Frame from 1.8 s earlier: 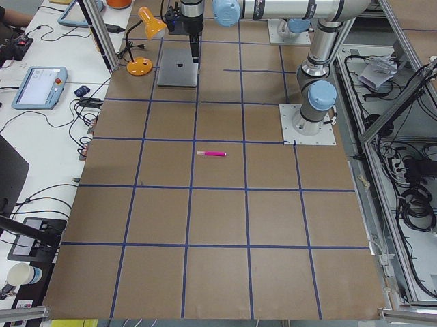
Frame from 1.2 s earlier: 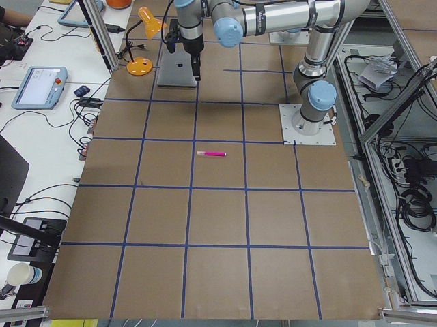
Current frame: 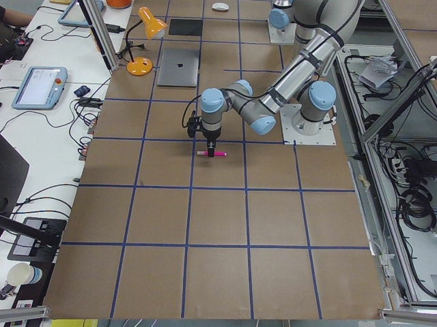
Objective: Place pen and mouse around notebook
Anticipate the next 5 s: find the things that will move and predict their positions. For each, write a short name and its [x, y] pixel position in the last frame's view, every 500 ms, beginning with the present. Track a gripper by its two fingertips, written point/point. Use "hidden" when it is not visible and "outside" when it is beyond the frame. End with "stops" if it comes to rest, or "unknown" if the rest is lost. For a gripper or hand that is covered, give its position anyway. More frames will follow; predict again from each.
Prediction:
pink pen: [212, 154] [212, 154] [212, 154] [212, 154] [212, 154] [211, 154] [211, 154] [212, 136] [214, 112] [216, 89] [215, 80]
white computer mouse: [220, 7] [220, 7] [220, 7] [219, 6] [218, 3] [210, 3] [193, 6] [187, 12] [184, 18] [182, 25] [182, 25]
right gripper: [211, 157]/[211, 149] [210, 158]/[210, 150] [209, 160]/[209, 152] [208, 161]/[208, 153] [208, 160]/[208, 153] [208, 159]/[208, 153] [207, 157]/[207, 153] [209, 138]/[209, 134] [213, 114]/[211, 111] [216, 91]/[213, 88] [216, 82]/[213, 80]
left gripper: outside outside outside [218, 9]/[218, 3] [217, 7]/[217, 1] [209, 7]/[209, 1] [191, 11]/[191, 5] [184, 16]/[184, 10] [182, 22]/[182, 16] [179, 27]/[179, 22] outside

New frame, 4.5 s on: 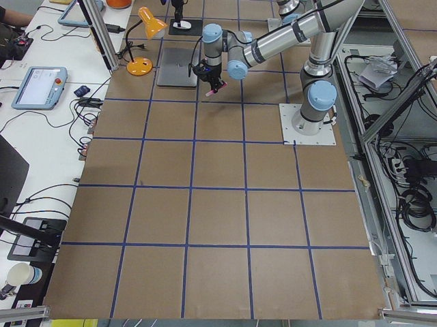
pink pen: [216, 89] [215, 80] [215, 71] stops
right gripper: [216, 92]/[213, 89] [216, 82]/[213, 80] [216, 72]/[212, 72] [216, 68]/[212, 68] [218, 67]/[212, 67] [219, 66]/[211, 66] [215, 65]/[209, 67] [211, 64]/[206, 68] [206, 61]/[203, 65] [201, 56]/[201, 60] [197, 53]/[199, 58]

